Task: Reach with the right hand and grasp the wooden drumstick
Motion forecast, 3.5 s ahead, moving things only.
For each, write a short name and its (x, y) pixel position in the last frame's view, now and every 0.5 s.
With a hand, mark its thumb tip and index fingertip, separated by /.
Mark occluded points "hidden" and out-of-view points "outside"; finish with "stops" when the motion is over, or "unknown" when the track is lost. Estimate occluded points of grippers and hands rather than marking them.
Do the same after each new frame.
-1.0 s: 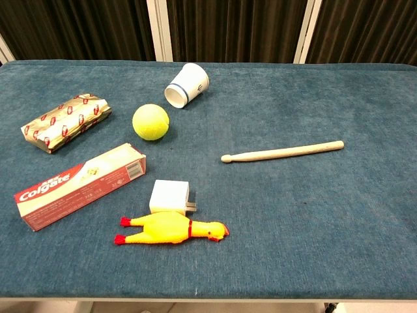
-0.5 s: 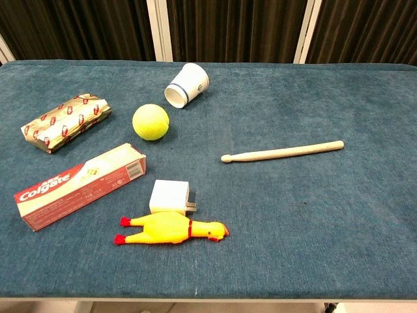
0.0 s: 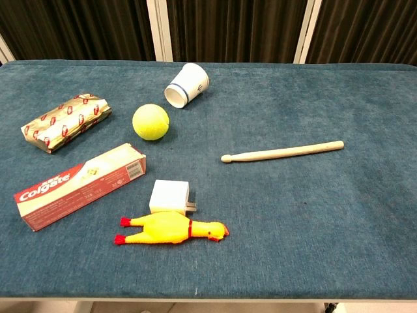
wooden drumstick: (283, 153) (283, 153) (283, 153) (283, 153) (283, 153) (282, 153) (278, 151) (275, 148)
silver and black robot hand: outside (338, 148)/(301, 101) (305, 156)/(276, 126) (283, 154)/(263, 134) (283, 162)/(272, 149) (277, 157)/(271, 150) (271, 157)/(266, 148) (267, 155)/(261, 145)

